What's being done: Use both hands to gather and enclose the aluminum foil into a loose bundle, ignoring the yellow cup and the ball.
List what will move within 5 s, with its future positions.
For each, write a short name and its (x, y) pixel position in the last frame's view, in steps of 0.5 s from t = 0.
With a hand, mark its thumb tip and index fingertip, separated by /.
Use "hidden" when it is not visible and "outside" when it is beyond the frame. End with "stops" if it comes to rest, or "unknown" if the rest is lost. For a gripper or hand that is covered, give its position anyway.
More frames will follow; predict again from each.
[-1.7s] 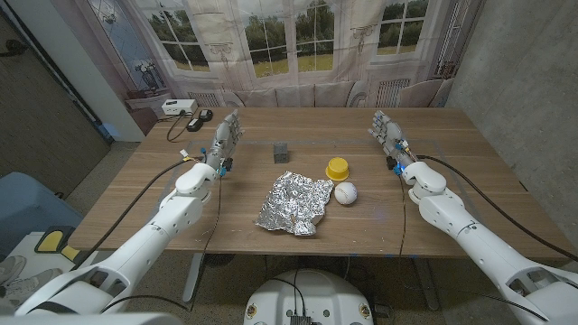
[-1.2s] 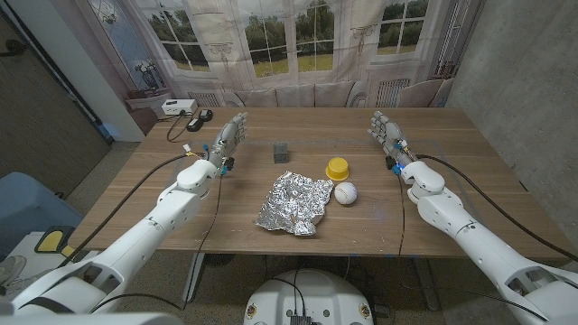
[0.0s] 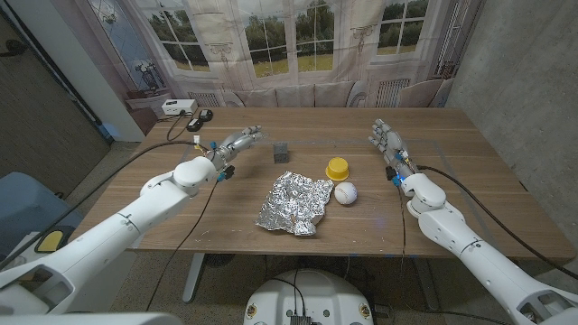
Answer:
left robot hand: (267, 136)/(261, 127) (276, 145)/(269, 135) (282, 154)/(278, 141) (285, 162)/(286, 147) (285, 167)/(287, 152) (286, 169)/(287, 154) (288, 173)/(287, 156) (292, 176)/(288, 158) (295, 176)/(290, 159) (298, 173)/(289, 156) (301, 170)/(290, 152)
right robot hand: (368, 138)/(378, 120) (371, 140)/(381, 122) (373, 142)/(383, 124) (375, 142)/(386, 124) (377, 142)/(389, 124) (378, 142)/(389, 124) (379, 142)/(391, 124) (381, 144)/(393, 126) (384, 145)/(396, 127) (387, 145)/(398, 127) (390, 144)/(401, 127)

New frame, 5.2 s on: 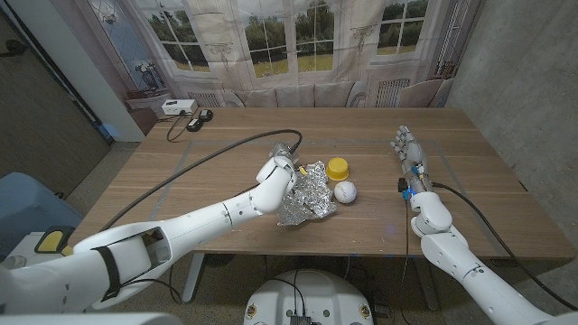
left robot hand: (303, 169)/(292, 151) (303, 167)/(297, 149) (303, 162)/(297, 142) (304, 157)/(297, 135) (307, 162)/(298, 135) (312, 167)/(304, 144) (316, 169)/(312, 147) (320, 168)/(317, 147) stops
right robot hand: (391, 144)/(402, 126) (393, 144)/(404, 126) (394, 143)/(405, 125) (396, 141)/(407, 124) (396, 140)/(409, 123) (399, 140)/(411, 123) stops

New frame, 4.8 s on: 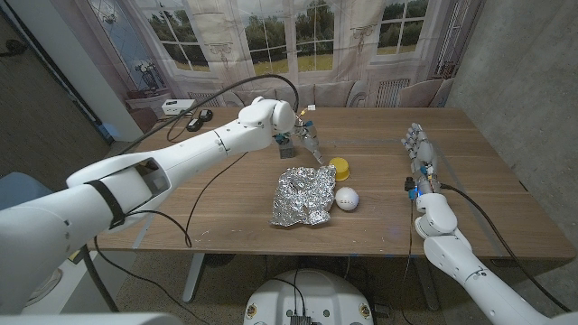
aluminum foil sheet: (303, 196) (303, 196) (303, 196) (303, 196) (301, 196) (301, 191) (301, 182) (297, 168) (289, 153) (285, 144) (284, 139)
left robot hand: (323, 164)/(317, 144) (322, 166)/(319, 149) (321, 168)/(322, 154) (320, 170)/(324, 159) (320, 171)/(325, 163) (319, 164)/(324, 157) (315, 151)/(320, 143) (304, 136)/(308, 126) (288, 121)/(291, 110) (280, 114)/(278, 102) (277, 111)/(269, 95)
right robot hand: (402, 141)/(415, 124) (403, 141)/(416, 124) (404, 141)/(418, 124) (406, 141)/(419, 124) (406, 141)/(419, 124) (404, 140)/(417, 123) (395, 136)/(406, 119) (380, 130)/(388, 113) (362, 124)/(366, 108) (354, 123)/(357, 107) (350, 124)/(352, 108)

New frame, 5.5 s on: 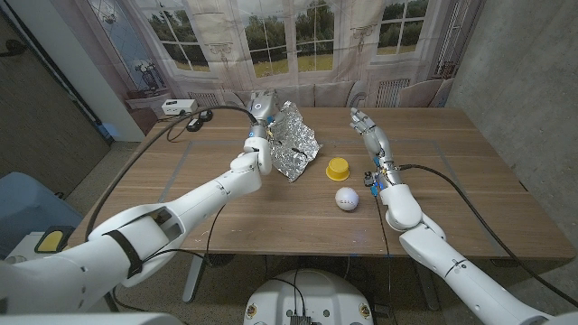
left robot hand: (284, 116)/(275, 94) (287, 118)/(276, 92) (289, 116)/(282, 94) (291, 110)/(280, 92) (290, 115)/(281, 99) (289, 120)/(283, 106) (287, 129)/(280, 114) (283, 136)/(279, 122) (279, 141)/(277, 127) (276, 145)/(277, 130) (277, 146)/(278, 131)
right robot hand: (350, 125)/(352, 109) (352, 124)/(354, 107) (353, 123)/(355, 107) (347, 123)/(349, 108) (333, 126)/(333, 112) (318, 129)/(316, 117) (303, 141)/(301, 125) (301, 147)/(298, 129) (300, 151)/(296, 133) stops

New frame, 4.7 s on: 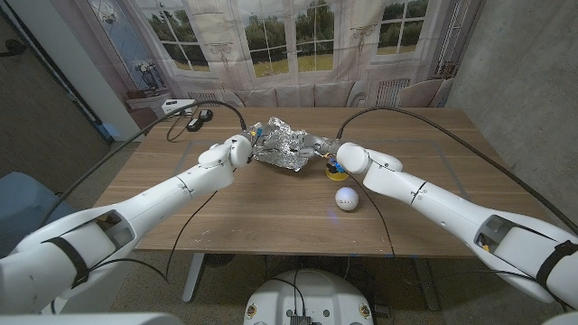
right robot hand: (297, 152)/(294, 135) (295, 150)/(290, 133) (293, 149)/(287, 132) (290, 148)/(283, 131) (285, 148)/(279, 131) (281, 149)/(276, 131) (280, 149)/(275, 131) (281, 148)/(276, 129) (284, 146)/(278, 128) (287, 143)/(281, 127) (287, 138)/(283, 123)

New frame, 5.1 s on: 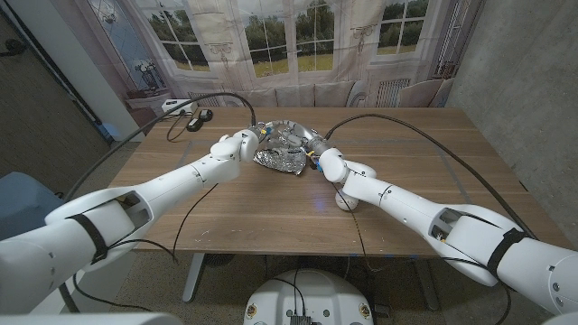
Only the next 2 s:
left robot hand: (281, 139)/(284, 123) (279, 133)/(282, 112) (275, 124)/(276, 102) (270, 115)/(269, 92) (267, 109)/(266, 86)
right robot hand: (287, 137)/(283, 122) (289, 130)/(284, 115) (295, 123)/(292, 107) (301, 117)/(299, 100) (305, 113)/(303, 96)

